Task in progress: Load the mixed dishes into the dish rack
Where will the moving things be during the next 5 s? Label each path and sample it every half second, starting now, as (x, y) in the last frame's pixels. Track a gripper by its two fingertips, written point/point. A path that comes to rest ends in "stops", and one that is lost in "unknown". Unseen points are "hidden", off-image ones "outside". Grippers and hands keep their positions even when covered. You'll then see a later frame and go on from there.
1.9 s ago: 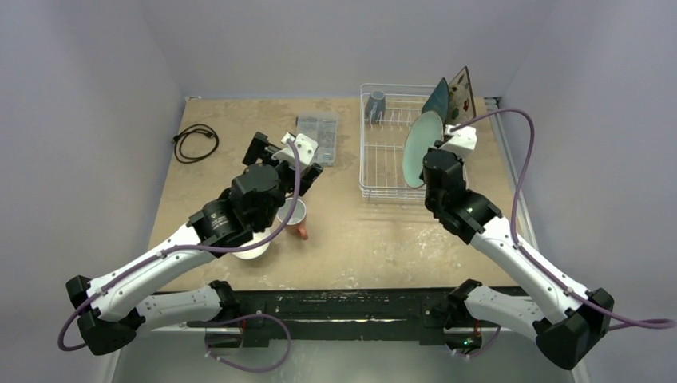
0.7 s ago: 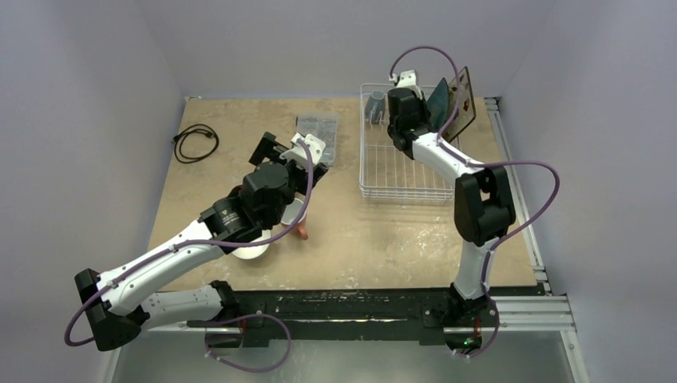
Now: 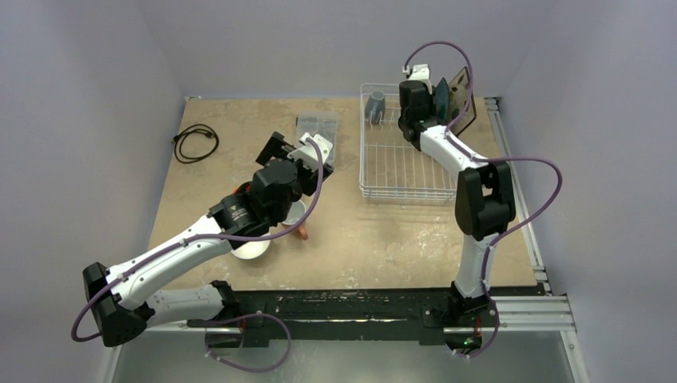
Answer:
orange bowl: (246, 202) (246, 202) (246, 202) (246, 202) (247, 202) (247, 202) (236, 200) (228, 175) (317, 151) (320, 158) (325, 169)
left gripper: (276, 132)/(332, 169) (277, 132)/(333, 169) (286, 133)/(338, 171) (274, 135)/(322, 168) (238, 153)/(279, 171) (242, 202)/(261, 204) (219, 198)/(226, 197) (214, 193)/(220, 189) (301, 150)/(305, 146) (303, 154)/(307, 151) (307, 162)/(312, 159)
right gripper: (419, 119)/(427, 121) (410, 107)/(446, 110) (374, 161)/(382, 184) (384, 178)/(393, 204) (388, 181)/(396, 209) (386, 182)/(395, 209) (386, 182)/(395, 209) (383, 183)/(391, 208) (380, 186)/(388, 210) (361, 193)/(376, 214) (343, 192)/(350, 211)

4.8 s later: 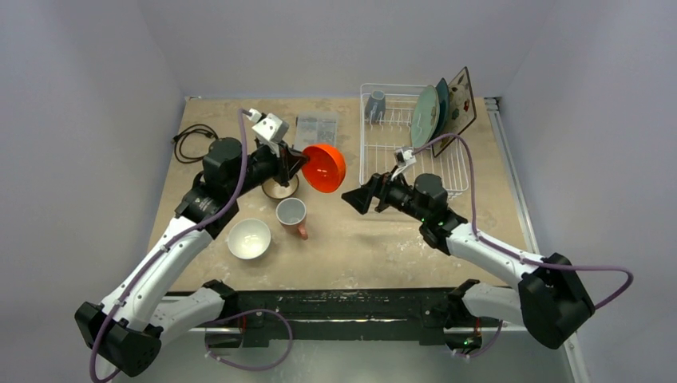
orange bowl: (324, 167) (327, 171) (339, 176) (341, 185) (339, 188) (337, 186) (334, 179) (337, 183) (349, 179) (361, 175) hidden
left gripper: (306, 161)/(310, 158) (310, 164)/(314, 161) (323, 169)/(327, 166) (326, 176)/(331, 173) (324, 180)/(329, 177) (322, 179)/(326, 176) (318, 172)/(322, 169) (321, 174)/(326, 171) (313, 166)/(322, 166) (303, 157)/(317, 160) (301, 154)/(317, 159)
right gripper: (342, 196)/(362, 213) (345, 186)/(331, 207) (356, 181)/(338, 200) (361, 170)/(342, 189) (356, 171)/(338, 190) (354, 170)/(336, 190) (354, 173)/(335, 192) (355, 178)/(337, 193) (362, 177)/(346, 188) (368, 176)/(354, 182) (394, 167)/(381, 173)

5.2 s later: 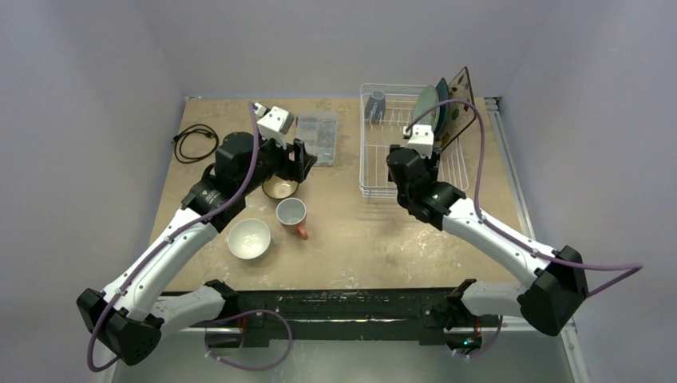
orange bowl: hidden (428, 164) (434, 171) (436, 173) (435, 167) (434, 169) (434, 170) hidden hidden hidden (430, 180)
right gripper: (409, 162)/(397, 167) (430, 156)/(423, 163) (434, 160)/(428, 169) (435, 163)/(428, 171) (433, 157)/(426, 166) (432, 158)/(426, 168) (432, 161)/(425, 171) (432, 168)/(423, 180) (430, 168)/(420, 181) (419, 165)/(399, 179) (409, 160)/(383, 167)

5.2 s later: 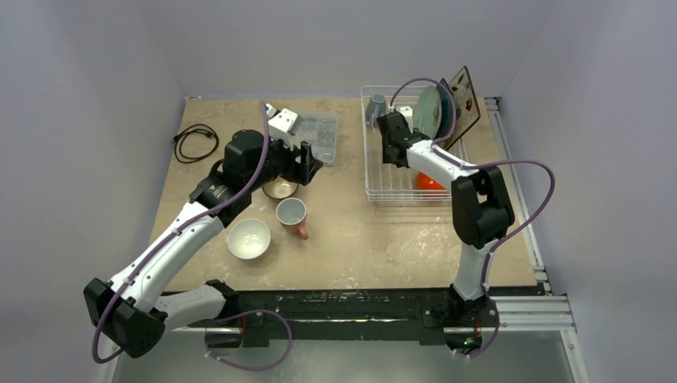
pink mug: (293, 216) (293, 216) (293, 216) (293, 216) (293, 216) (293, 216) (297, 217) (308, 210) (324, 188) (339, 166) (345, 159)
left gripper: (308, 159)/(324, 163) (309, 161)/(324, 166) (304, 170)/(318, 171) (298, 186)/(316, 174) (292, 201)/(314, 184) (291, 210)/(311, 196) (293, 211)/(301, 201) (298, 202)/(301, 193) (308, 179)/(310, 171) (319, 157)/(319, 148) (322, 150)/(322, 142)
right gripper: (410, 159)/(386, 162) (427, 174)/(402, 176) (412, 172)/(387, 170) (398, 185)/(372, 181) (394, 198)/(367, 194) (396, 202)/(368, 197) (395, 202)/(367, 197) (392, 196)/(364, 196) (384, 179)/(355, 194) (377, 161)/(347, 191) (362, 147)/(340, 183)

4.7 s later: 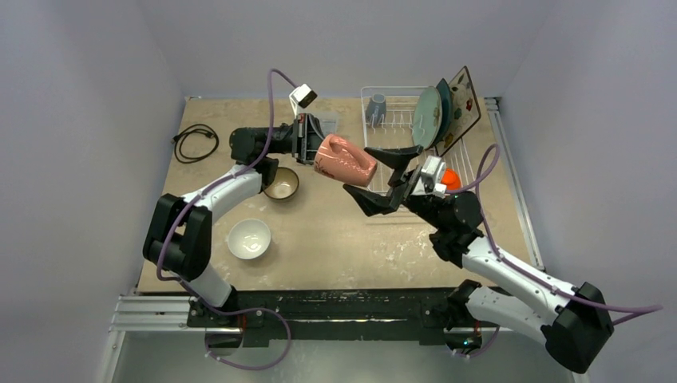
pink mug: (345, 161) (344, 158) (344, 156) (361, 155) (378, 153) (395, 152) (407, 156) (419, 161) stops
left gripper: (323, 151)/(323, 143) (322, 149)/(322, 141) (322, 147)/(322, 139) (322, 148)/(326, 140) (323, 150)/(331, 142) (324, 151)/(336, 144) (311, 156)/(328, 151) (298, 161)/(320, 158) stops
right gripper: (365, 149)/(343, 186) (360, 145)/(338, 181) (354, 141)/(333, 176) (372, 147)/(349, 173) (390, 154)/(365, 169) (408, 161)/(381, 166) (417, 163)/(393, 158) (427, 165)/(404, 150) (429, 169)/(406, 147) stops

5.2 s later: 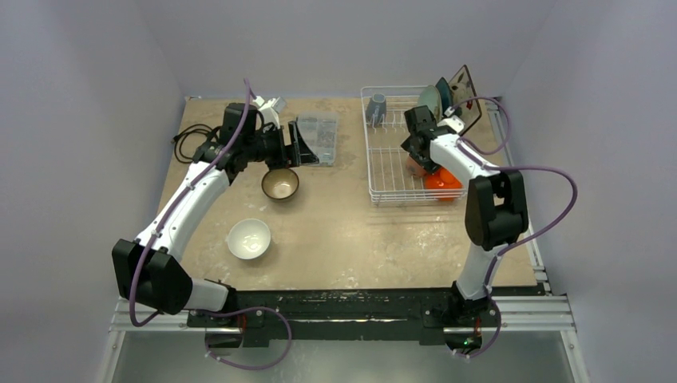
left gripper: (296, 162)/(318, 160) (297, 163)/(319, 161) (295, 164)/(317, 163) (295, 166)/(317, 165) (295, 167)/(318, 166) (296, 168)/(319, 167) (297, 168)/(320, 167) (297, 168)/(320, 167) (292, 174)/(313, 174) (287, 180)/(306, 181) (284, 185)/(300, 187)
right gripper: (427, 171)/(402, 147) (440, 154)/(412, 138) (430, 162)/(405, 152) (426, 166)/(402, 158) (426, 165)/(401, 158) (426, 164)/(401, 158) (427, 162)/(402, 162) (428, 162)/(401, 159) (425, 161)/(399, 157) (422, 160)/(398, 156) (419, 161)/(396, 156)

